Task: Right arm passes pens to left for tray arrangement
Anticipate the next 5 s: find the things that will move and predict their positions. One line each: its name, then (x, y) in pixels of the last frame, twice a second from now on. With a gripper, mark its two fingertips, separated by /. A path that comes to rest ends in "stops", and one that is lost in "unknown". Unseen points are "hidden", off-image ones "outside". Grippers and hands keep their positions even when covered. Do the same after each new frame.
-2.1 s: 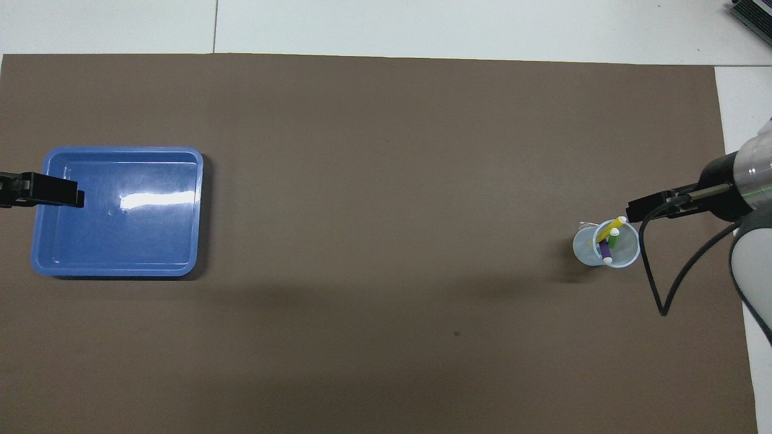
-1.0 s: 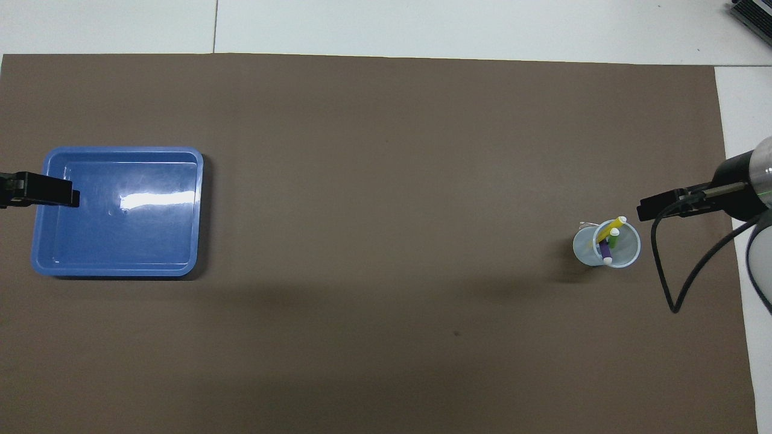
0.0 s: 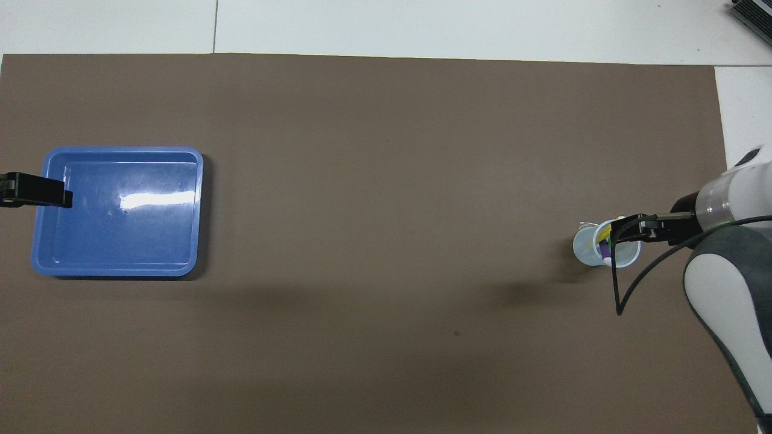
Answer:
purple pen: (603, 248) (603, 248) (603, 248) (603, 248) (603, 248) (604, 247) (609, 242) (615, 233) (596, 223) (538, 214) (417, 233)
yellow pen: (608, 231) (608, 231) (608, 231) (608, 231) (608, 231) (607, 231) (607, 232) (607, 241) (610, 253) (619, 247) hidden
robot's left gripper: (63, 199)/outside (62, 199)/outside (63, 203)/outside (99, 205)/(34, 218) (163, 202)/(119, 246) (193, 181)/(180, 244) (201, 185)/(204, 248) (235, 191)/(236, 251) (234, 191)/(236, 251) (249, 193)/(251, 255) (255, 189)/(263, 253)
robot's right gripper: (668, 239)/(614, 237) (632, 254)/(600, 247) (621, 253)/(595, 246) (613, 257)/(592, 252) (612, 258)/(593, 253) (609, 258)/(599, 256) (624, 257)/(614, 255) (646, 245)/(635, 243) (611, 235)/(602, 232) (525, 231)/(516, 228) (436, 252)/(426, 252)

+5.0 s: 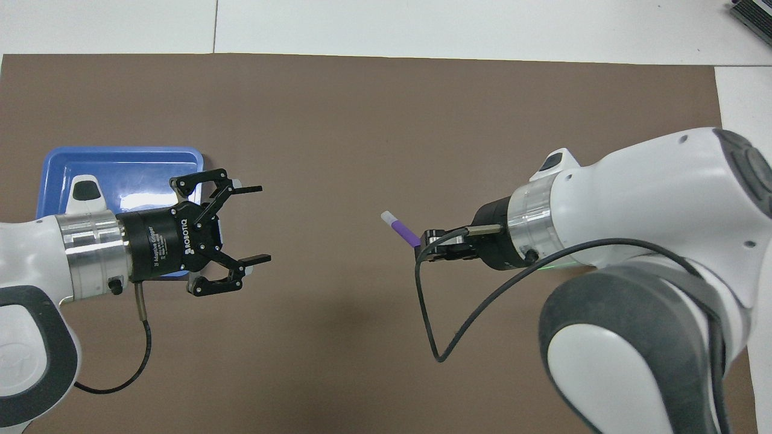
purple pen: (407, 235) (353, 262) (348, 265) (350, 266) (350, 266) (350, 266) (350, 267) (351, 268) (351, 271) (350, 271) (337, 282)
robot's left gripper: (256, 188)/(265, 252) (299, 194)/(307, 256) (328, 200)/(334, 260) (345, 215)/(349, 273) (349, 225)/(350, 279) (338, 226)/(339, 281) (343, 235)/(343, 277) (348, 257)/(348, 270) (349, 261)/(349, 273) (349, 261)/(348, 273) (334, 272)/(331, 283)
robot's right gripper: (430, 254)/(420, 254) (376, 284)/(365, 286) (372, 289)/(360, 291) (373, 289)/(362, 291) (373, 289)/(362, 291) (373, 288)/(362, 291) (374, 288)/(363, 291) (376, 281)/(365, 283) (377, 280)/(366, 283) (387, 280)/(359, 286) (416, 258)/(383, 262)

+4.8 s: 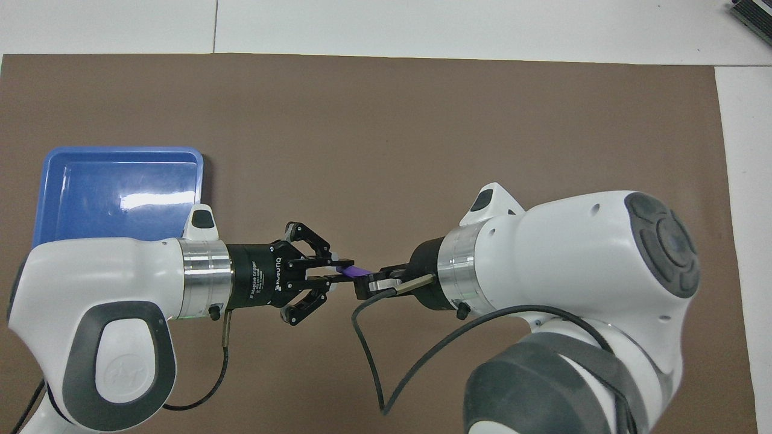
purple pen: (349, 270) (321, 296) (265, 312) (196, 298) (150, 281) (143, 253) (154, 233) (163, 224) (168, 222) stops
green pen: hidden hidden (608, 240) (608, 240) (608, 240) (608, 240) (608, 240) (605, 240) (613, 238) (647, 229) (587, 202)
robot's left gripper: (344, 265)/(343, 276) (316, 285)/(311, 294) (270, 293)/(260, 298) (195, 285)/(184, 285) (152, 270)/(141, 269) (151, 242)/(141, 242) (159, 225)/(149, 225) (168, 215)/(159, 215) (173, 212)/(164, 212) (186, 212)/(150, 212) (187, 198)/(144, 202)
robot's right gripper: (397, 274)/(363, 280) (462, 232)/(428, 233) (583, 220)/(530, 222) (641, 214)/(591, 218) (622, 221)/(592, 225) (622, 221)/(594, 227) (615, 225)/(594, 230) (610, 226)/(598, 229) (620, 223)/(612, 226) (665, 209)/(655, 212) (610, 185)/(600, 184)

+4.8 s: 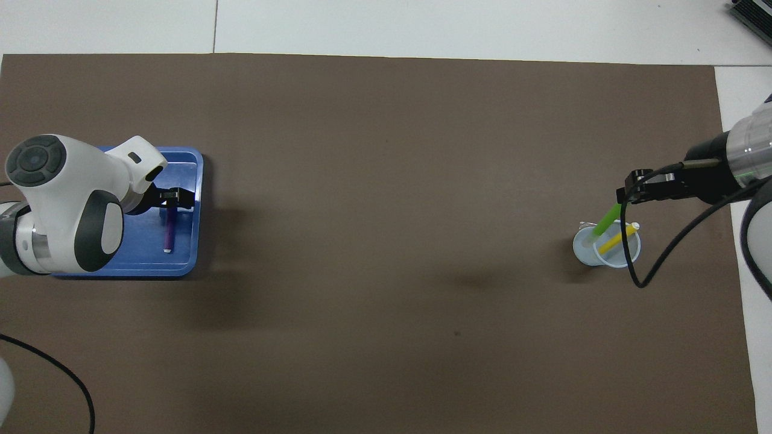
green pen: (609, 218) (540, 166) (471, 125) (416, 118) (377, 130) (357, 144) stops
robot's left gripper: (186, 203)/(143, 204) (183, 178)/(140, 194) (221, 129)/(201, 180) (272, 124)/(267, 183) (321, 108)/(321, 173) (353, 119)/(354, 181) (343, 116)/(348, 172) (338, 112)/(345, 168) (343, 123)/(347, 155) (347, 135)/(349, 145) (347, 135)/(349, 146)
robot's right gripper: (632, 198)/(622, 198) (569, 150)/(560, 146) (499, 115)/(493, 106) (457, 113)/(453, 103) (398, 138)/(393, 129) (379, 151)/(373, 142) stops

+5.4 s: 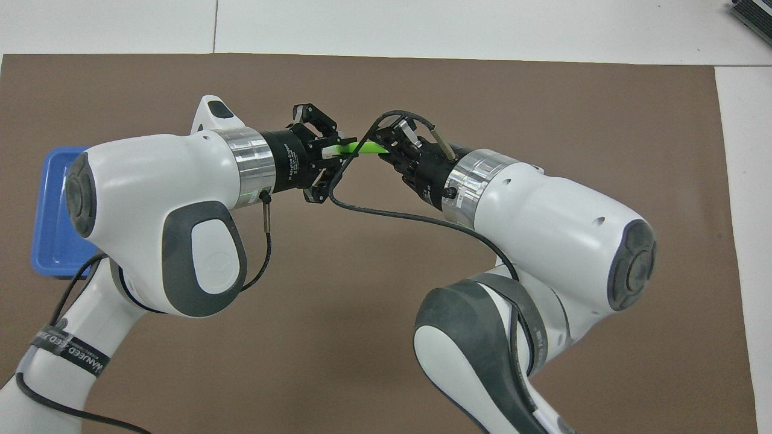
green pen: (357, 148) (358, 176) (313, 221) (213, 232) (103, 236) (93, 224) (107, 217) (123, 220) (128, 221) (120, 221) (116, 221)
robot's left gripper: (355, 141)/(356, 152) (353, 163)/(352, 174) (286, 217)/(278, 223) (178, 227)/(168, 229) (111, 226)/(101, 226) (100, 215)/(91, 215) (115, 208)/(107, 208) (129, 210)/(122, 210) (135, 212)/(126, 212) (145, 213)/(109, 211) (146, 210)/(106, 207)
robot's right gripper: (387, 160)/(370, 131) (452, 188)/(415, 154) (526, 219)/(480, 196) (582, 218)/(530, 209) (640, 210)/(589, 216) (655, 225)/(615, 234) (649, 232)/(620, 238) (661, 242)/(631, 237) (645, 238)/(622, 227) (648, 236)/(626, 223) (641, 233)/(624, 223)

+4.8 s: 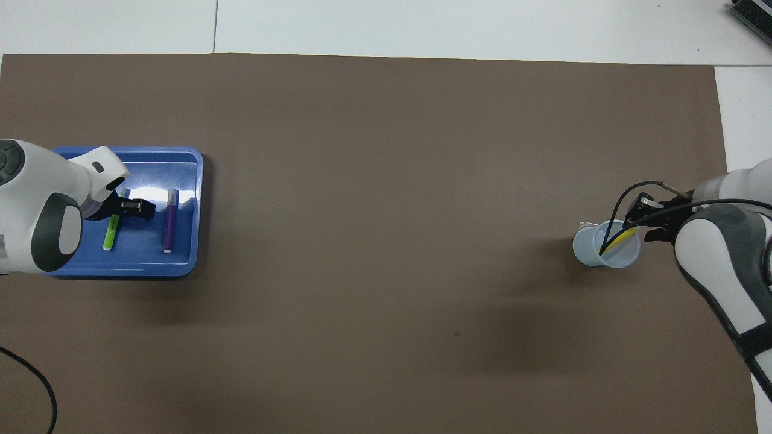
yellow pen: (619, 240) (617, 240) (620, 239) (617, 235) (571, 228) (487, 200) (408, 179) (353, 178) (346, 182) stops
robot's left gripper: (147, 212)/(107, 210) (140, 200)/(95, 198) (146, 184)/(101, 187) (183, 169)/(139, 188) (208, 155)/(174, 195) (218, 135)/(202, 193) (266, 124)/(262, 188) (311, 125)/(310, 191) (336, 136)/(335, 200) (353, 154)/(352, 206) (351, 157)/(351, 203)
robot's right gripper: (642, 232)/(625, 222) (638, 232)/(625, 224) (637, 232)/(629, 227) (643, 227)/(634, 223) (595, 220)/(586, 216) (511, 196)/(505, 186) (423, 170)/(420, 159) (378, 187)/(375, 176) stops

